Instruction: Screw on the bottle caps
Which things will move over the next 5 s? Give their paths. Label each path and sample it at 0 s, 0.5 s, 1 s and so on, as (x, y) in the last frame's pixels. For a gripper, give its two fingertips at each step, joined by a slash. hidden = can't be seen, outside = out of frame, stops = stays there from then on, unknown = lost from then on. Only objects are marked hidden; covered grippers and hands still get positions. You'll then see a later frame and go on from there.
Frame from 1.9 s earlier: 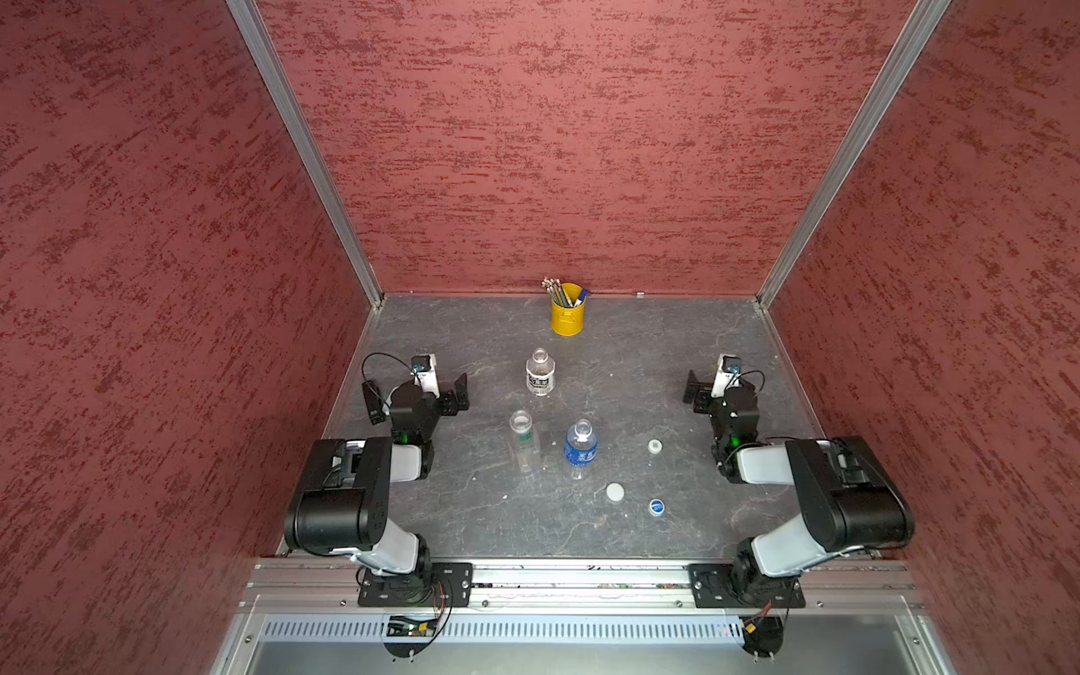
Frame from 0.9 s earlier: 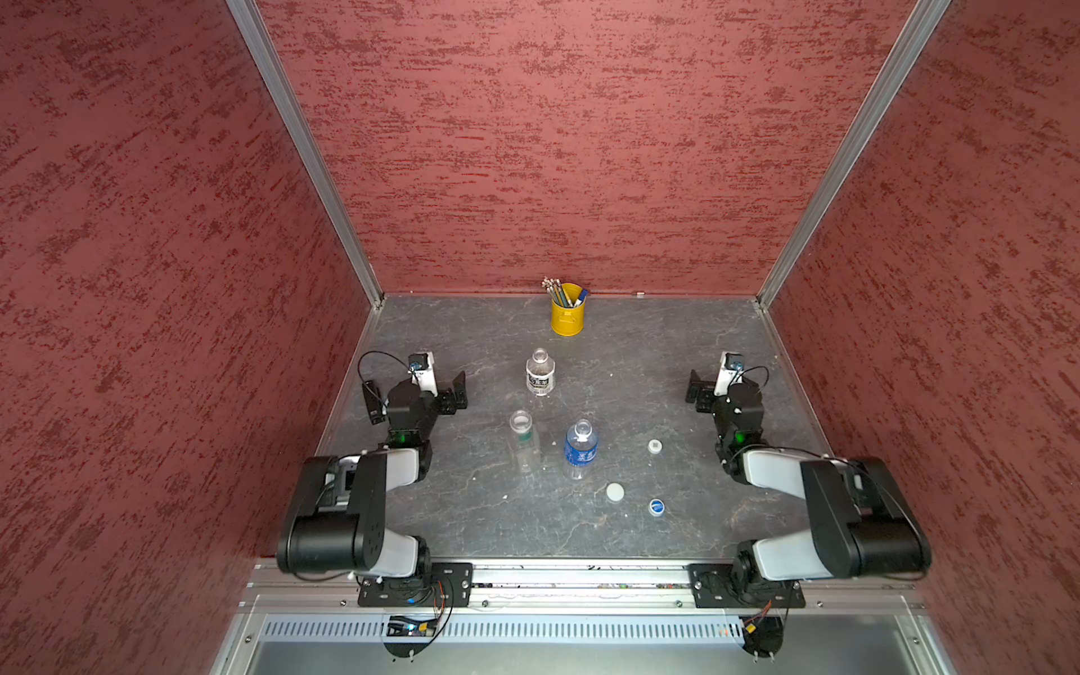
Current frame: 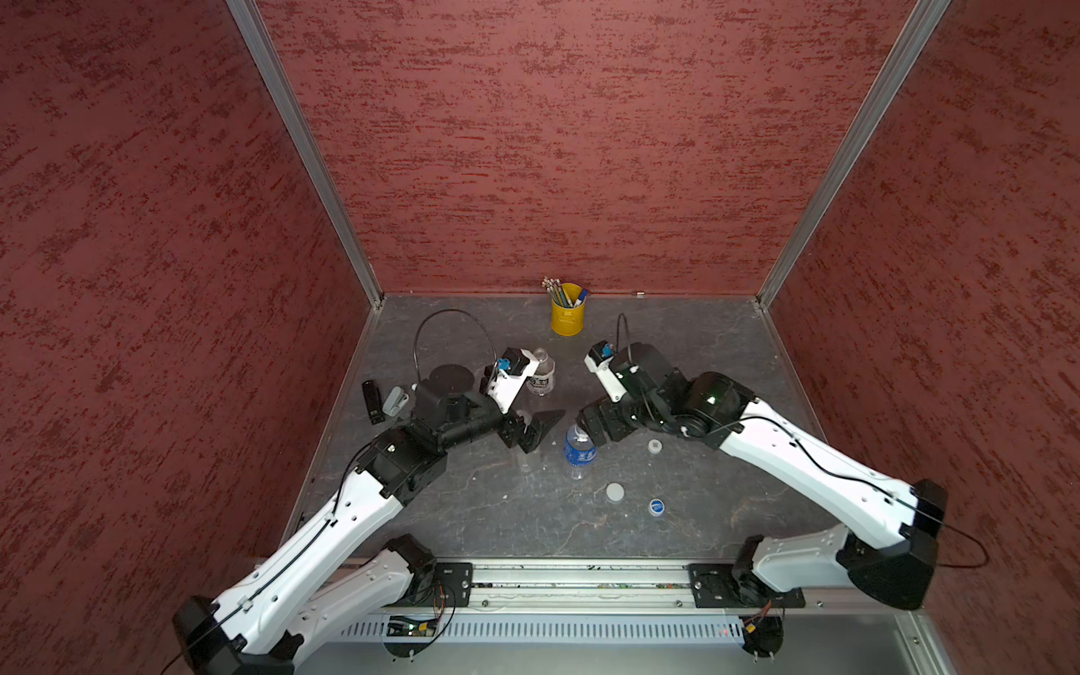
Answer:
clear bottle with blue label: (580, 449) (580, 449) (590, 446) (611, 412) (609, 407) (604, 406) (601, 405) (596, 396) (589, 391) stops
robot's left gripper: (530, 376)/(563, 412) (511, 387)/(546, 418) (529, 394)/(558, 432) (579, 385)/(601, 431) (603, 383)/(618, 435) (606, 384)/(618, 427) (606, 387)/(615, 422) (596, 383)/(610, 413) (585, 378)/(602, 405) stops
robot's right gripper: (580, 420)/(618, 397) (569, 434)/(591, 421) (585, 427)/(598, 420) (628, 393)/(642, 387) (618, 395)/(632, 390) (617, 389)/(631, 386) (617, 389)/(630, 386) (649, 392)/(692, 390) (649, 485)/(678, 486) (646, 502)/(667, 505) (647, 505)/(663, 507)

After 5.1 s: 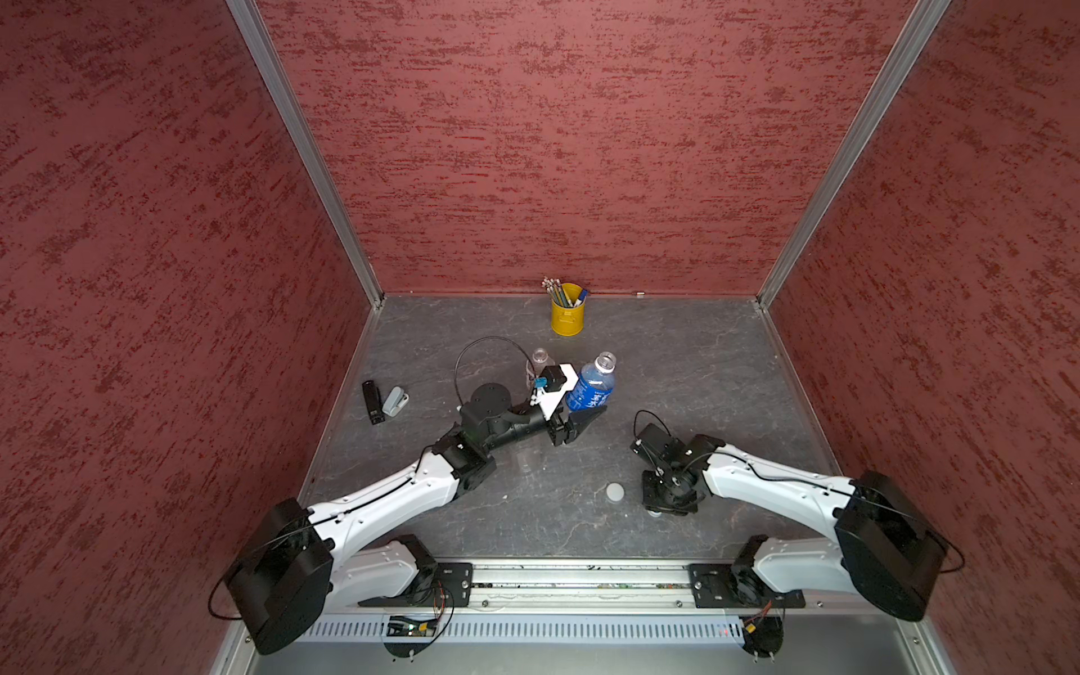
clear bottle with blue label: (589, 390) (589, 390) (591, 395) (595, 404) (600, 405) (602, 406) (602, 410) (602, 416) stops
blue and white bottle cap: (656, 506) (656, 506) (652, 462) (650, 412) (635, 391) (631, 391) (632, 396) stops
robot's left gripper: (588, 378)/(605, 406) (588, 379)/(605, 406) (594, 384)/(608, 414) (596, 391)/(606, 424) (604, 388)/(611, 423) (605, 390)/(611, 425) (607, 394)/(612, 429) (608, 399)/(613, 434) stops
robot's right gripper: (647, 505)/(663, 508) (647, 507)/(662, 509) (639, 477)/(653, 478) (647, 403)/(660, 401) (635, 389)/(646, 386) (631, 391)/(642, 388) (634, 393)/(645, 390) (632, 400)/(643, 397) stops

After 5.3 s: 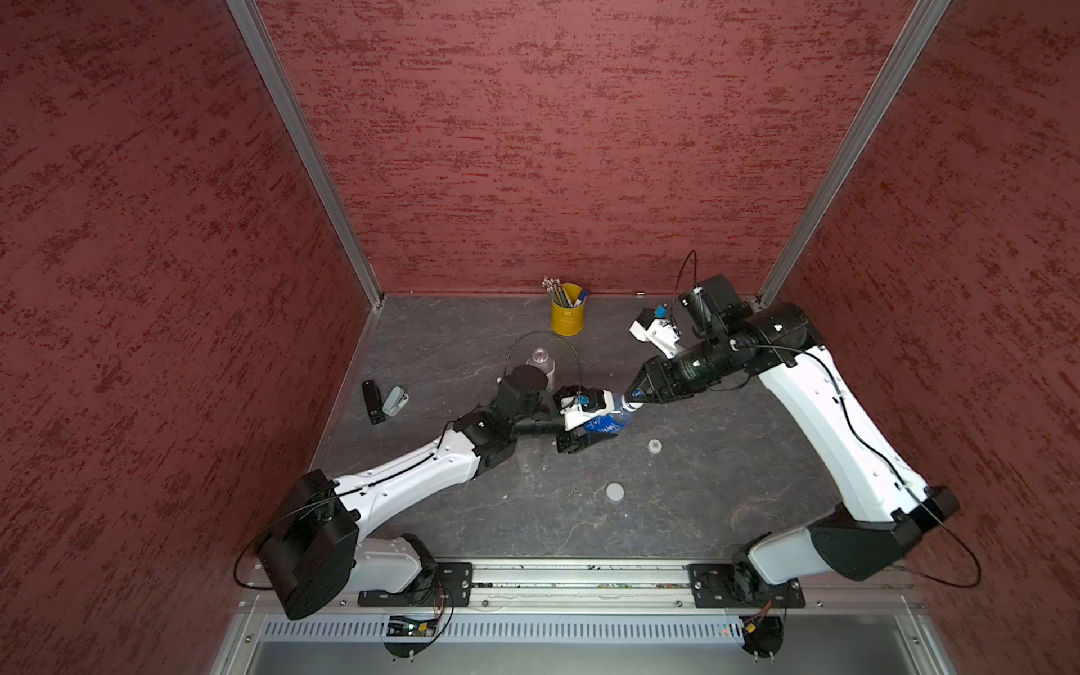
clear bottle with blue label: (606, 418) (613, 413) (621, 409) (619, 401) (608, 396) (611, 397) (613, 393) (615, 384) (601, 387) (596, 397) (599, 397)
blue and white bottle cap: (633, 398) (638, 391) (645, 389) (640, 379) (627, 366) (631, 369) (636, 368) (640, 365) (629, 369) (625, 378) (627, 379)
robot's left gripper: (610, 403)/(616, 434) (616, 396)/(623, 428) (631, 395)/(637, 429) (619, 383)/(627, 413) (616, 388)/(619, 419) (618, 389)/(621, 420) (618, 378)/(629, 408) (625, 367)/(638, 396) (598, 369)/(605, 402) (603, 387)/(604, 419) (604, 386)/(605, 418)
robot's right gripper: (628, 398)/(639, 396) (626, 393)/(639, 391) (617, 377)/(648, 371) (638, 364)/(666, 343) (626, 374)/(639, 350) (623, 374)/(630, 360) (629, 366)/(639, 361) (637, 357)/(659, 367) (642, 395)/(660, 357) (627, 398)/(627, 361) (625, 394)/(624, 368)

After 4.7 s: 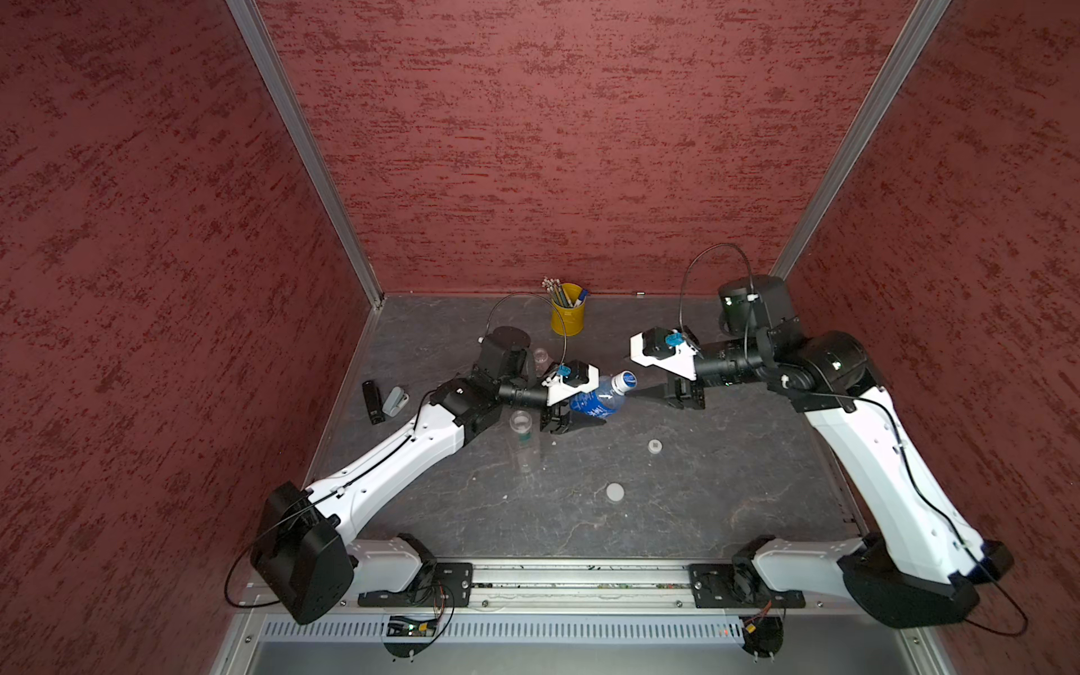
blue and white bottle cap: (626, 381) (628, 378) (629, 381) (654, 390) (654, 394) (622, 387) (627, 391) (629, 390) (629, 390) (648, 395) (642, 396)
robot's left gripper: (603, 389)/(603, 420) (604, 386)/(605, 418) (605, 383)/(608, 415) (623, 379)/(631, 409) (616, 379)/(624, 411) (596, 388)/(599, 421) (602, 392)/(603, 424) (606, 393)/(606, 425) (605, 391)/(608, 423) (613, 383)/(619, 412) (611, 383)/(616, 414)
robot's right gripper: (627, 393)/(627, 360) (625, 395)/(624, 369) (625, 385)/(627, 370) (653, 384)/(664, 388) (652, 354)/(674, 361) (637, 396)/(648, 361) (631, 403)/(630, 373) (629, 401)/(627, 377) (628, 396)/(629, 381) (643, 388)/(652, 394) (639, 359)/(661, 362)

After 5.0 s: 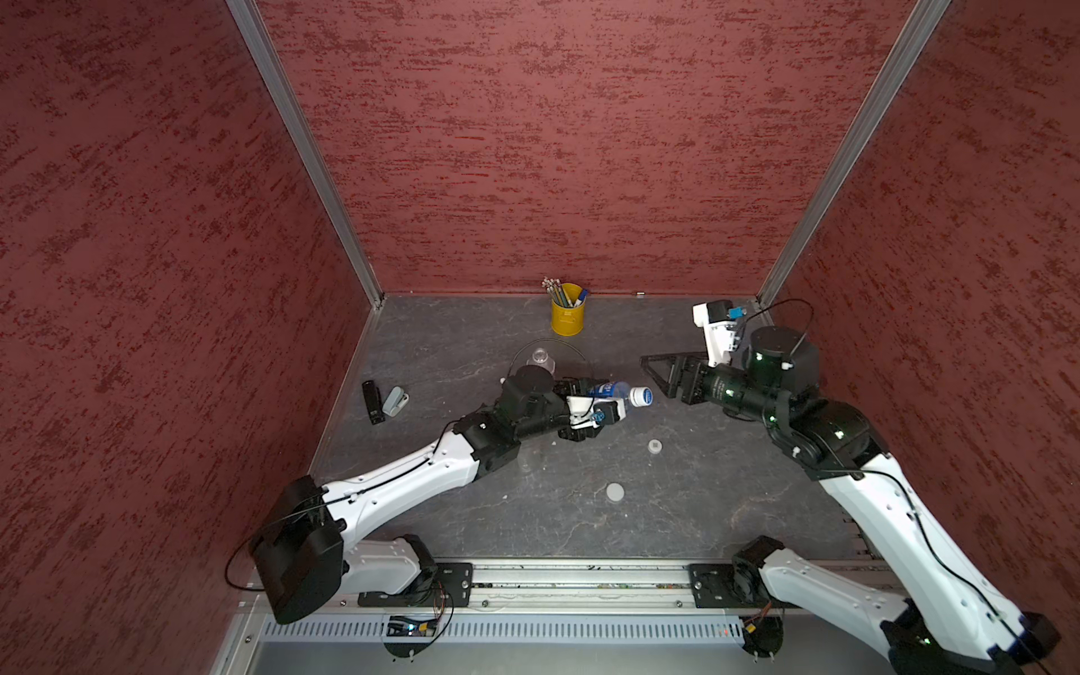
robot's right gripper: (640, 361)/(663, 359) (638, 408)/(643, 369) (642, 411)/(639, 388) (634, 396)/(640, 384) (647, 383)/(653, 394) (642, 367)/(666, 346) (650, 413)/(649, 380) (642, 414)/(637, 390) (635, 405)/(639, 390) (625, 384)/(632, 394) (636, 349)/(657, 359)

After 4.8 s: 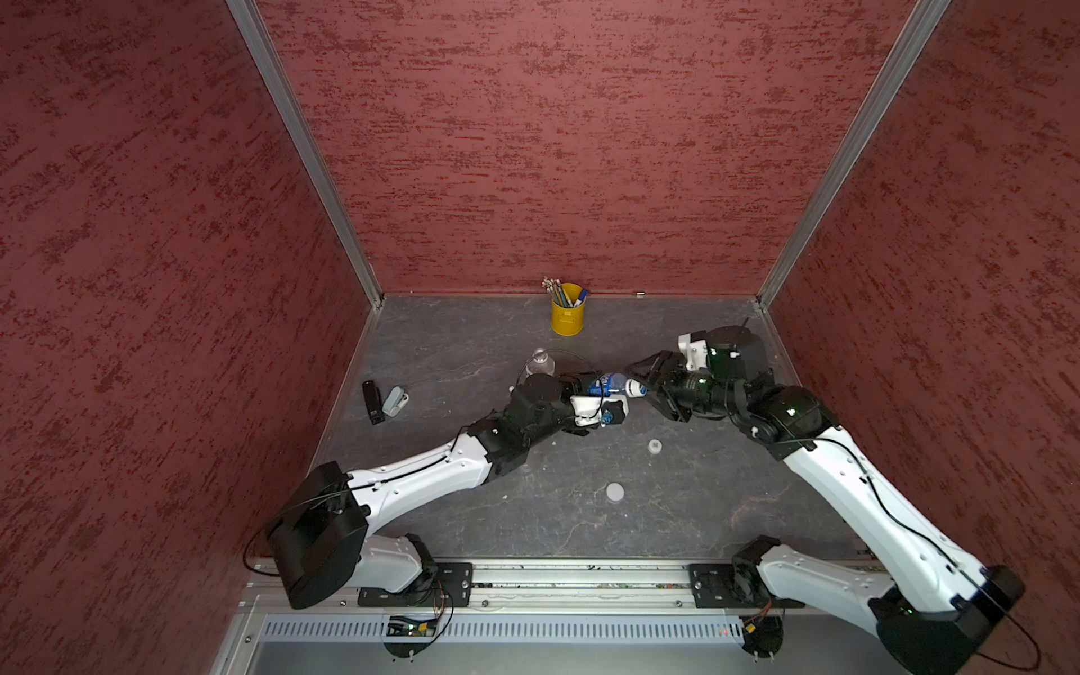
clear bottle with blue label: (601, 386) (599, 397) (600, 400) (601, 404) (602, 404) (601, 391) (603, 390) (602, 397) (601, 404) stops
robot's left gripper: (603, 374)/(608, 400) (602, 383)/(606, 412) (607, 392)/(608, 422) (608, 395)/(609, 425) (608, 390)/(609, 421) (604, 374)/(609, 401) (612, 380)/(615, 407) (608, 385)/(610, 414) (608, 394)/(608, 423) stops
robot's right gripper: (626, 368)/(638, 388) (645, 376)/(669, 349) (651, 414)/(653, 370) (642, 414)/(640, 383) (636, 406)/(636, 390) (630, 386)/(638, 391) (649, 345)/(660, 373) (638, 374)/(663, 352) (652, 413)/(649, 375) (646, 418)/(638, 386) (642, 414)/(637, 397)

